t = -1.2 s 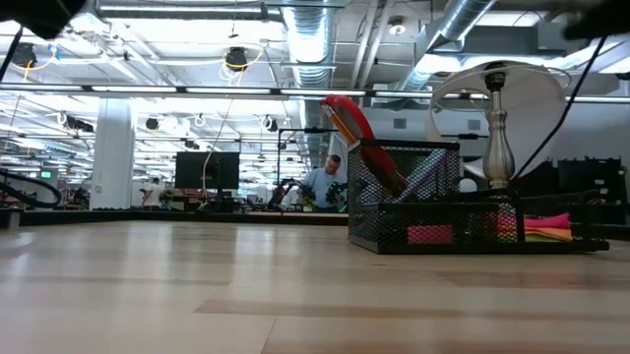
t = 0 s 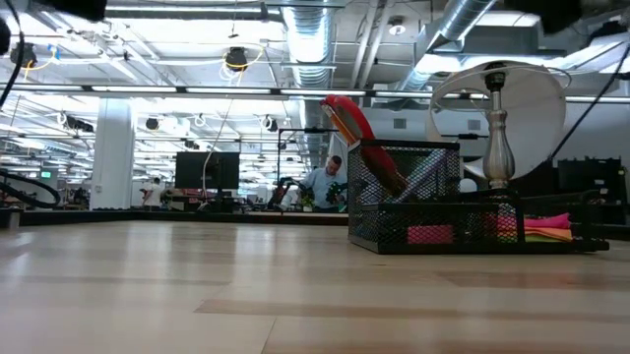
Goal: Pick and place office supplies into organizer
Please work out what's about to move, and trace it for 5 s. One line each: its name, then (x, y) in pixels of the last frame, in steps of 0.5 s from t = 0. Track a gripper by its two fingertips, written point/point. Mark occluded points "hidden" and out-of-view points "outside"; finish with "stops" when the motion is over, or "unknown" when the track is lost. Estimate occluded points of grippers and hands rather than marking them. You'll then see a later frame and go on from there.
robot's left gripper: outside outside (86, 15)/(51, 2) (86, 46)/(52, 35) (86, 107)/(55, 100) (78, 149)/(47, 146) stops
robot's right gripper: outside outside/(519, 19) (568, 13)/(522, 44) (578, 37)/(529, 65) (582, 85)/(535, 110) stops

